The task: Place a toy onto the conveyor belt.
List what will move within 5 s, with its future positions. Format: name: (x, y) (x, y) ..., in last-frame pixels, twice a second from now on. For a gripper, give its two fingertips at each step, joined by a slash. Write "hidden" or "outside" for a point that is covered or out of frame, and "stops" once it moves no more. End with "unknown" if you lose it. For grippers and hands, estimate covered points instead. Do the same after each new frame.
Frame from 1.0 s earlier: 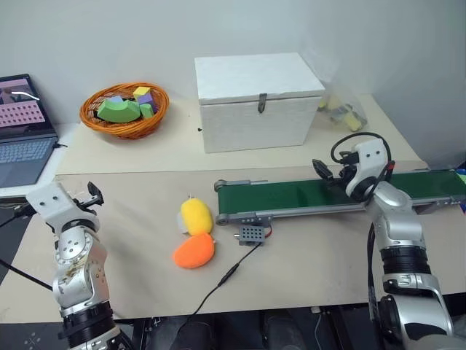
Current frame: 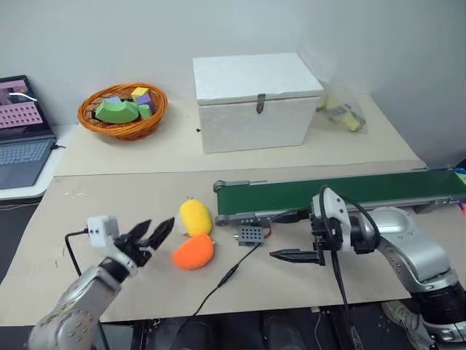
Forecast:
orange plush toy: (194, 252) (196, 252) (198, 252) (204, 255) (206, 256) (205, 255) (199, 252) (199, 252) (202, 252) (203, 254) (205, 219)
left gripper: (174, 217)/(151, 219) (176, 232)/(161, 230) (197, 254)/(183, 249) (198, 254)/(190, 251) (197, 253)/(193, 252) (199, 252)/(193, 250) (204, 252)/(193, 246) (191, 243)/(178, 236) (205, 256)/(191, 246) (202, 254)/(194, 250) (202, 217)/(198, 217)
right gripper: (269, 254)/(270, 219) (268, 251)/(271, 219) (269, 248)/(274, 215) (269, 246)/(274, 214) (268, 244)/(274, 212) (268, 241)/(274, 210) (267, 238)/(273, 209) (267, 238)/(273, 209) (270, 235)/(276, 204) stops

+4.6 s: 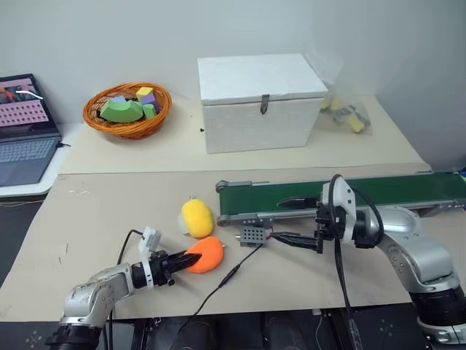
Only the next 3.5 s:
orange plush toy: (203, 254) (206, 210) (208, 165) (234, 182) (249, 187) (279, 186) (315, 183) (349, 179)
left gripper: (202, 254)/(194, 250) (202, 208)/(199, 209) (203, 161)/(205, 168) (231, 181)/(230, 187) (235, 178)/(233, 194) (227, 178)/(229, 202) (214, 185)/(221, 213) (203, 192)/(214, 222)
right gripper: (270, 234)/(276, 204) (270, 232)/(276, 202) (269, 230)/(275, 199) (268, 228)/(277, 198) (268, 227)/(278, 196) (271, 228)/(282, 198) (277, 230)/(287, 201) (283, 233)/(292, 206)

